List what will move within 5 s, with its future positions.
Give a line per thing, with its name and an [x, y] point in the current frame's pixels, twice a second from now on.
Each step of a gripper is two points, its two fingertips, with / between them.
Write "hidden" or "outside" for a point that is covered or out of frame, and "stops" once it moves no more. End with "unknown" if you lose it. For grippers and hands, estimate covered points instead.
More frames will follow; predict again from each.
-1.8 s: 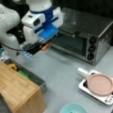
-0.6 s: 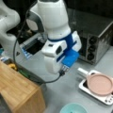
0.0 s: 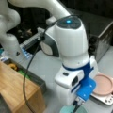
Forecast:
gripper: [77, 104]/[88, 90] outside/[91, 102] outside/[88, 101] outside/[84, 106] outside/[82, 109] outside/[81, 109] outside/[80, 110] outside/[77, 111] outside/[78, 111] outside outside

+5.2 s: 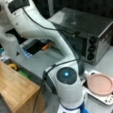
gripper: outside outside outside/[78, 107] [84, 103]/[88, 96] [94, 91]/[97, 85] [98, 88]/[101, 82] [101, 87]/[103, 81] [102, 87]/[104, 82] [102, 87]/[105, 81] [102, 87]/[106, 79] [100, 89]/[107, 77]

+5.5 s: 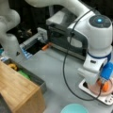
gripper: [96, 81]/[103, 69] [88, 77]/[96, 65] [67, 73]/[76, 62] [46, 69]/[56, 59] [35, 62]/[47, 53] [27, 64]/[39, 55] [21, 71]/[33, 61] [21, 71]/[33, 61] [22, 71]/[34, 61] [26, 69]/[36, 60] [27, 69]/[37, 60]

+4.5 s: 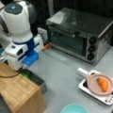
gray drawer: [21, 78] [22, 77] [22, 77] [22, 77] [22, 77] [25, 75] [27, 72] [28, 72] stops
green toy cucumber: [23, 75] [24, 75] [24, 75] [24, 75] [25, 75] [27, 74] [30, 72] [31, 71] stops
yellow toy bell pepper: hidden hidden hidden hidden hidden [15, 67] [18, 65] [19, 64] stops
gripper: [26, 69]/[36, 60] [27, 69]/[37, 60] [27, 69]/[37, 60] [27, 70]/[37, 60] [27, 69]/[38, 60] [30, 67]/[41, 58] [33, 64]/[44, 56] [36, 62]/[46, 54] [38, 63]/[48, 55] [32, 61]/[44, 53] [28, 56]/[40, 49]

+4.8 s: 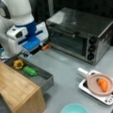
gripper: [28, 56]/[40, 49] [28, 58]/[40, 51] [24, 62]/[37, 54] [27, 68]/[39, 59] [29, 71]/[41, 63] [32, 72]/[43, 63] [35, 71]/[46, 63] stops

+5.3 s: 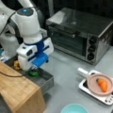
gray drawer: [28, 72] [29, 71] [30, 71] [31, 70] [31, 70] [31, 70] [31, 70] [30, 72] stops
green toy cucumber: [32, 73] [32, 72] [33, 71] [33, 70] [31, 71] [29, 72] [28, 72] stops
yellow toy bell pepper: [19, 65] [19, 64] [20, 64] [21, 63] hidden hidden hidden hidden hidden hidden [20, 63]
gripper: [35, 71]/[46, 63] [37, 70]/[48, 61] [37, 69]/[49, 61] [39, 67]/[51, 60] [41, 66]/[53, 59] [40, 67]/[52, 60] [26, 74]/[39, 66] [25, 74]/[38, 65] [26, 72]/[39, 64] [30, 68]/[42, 59] [33, 65]/[45, 57]

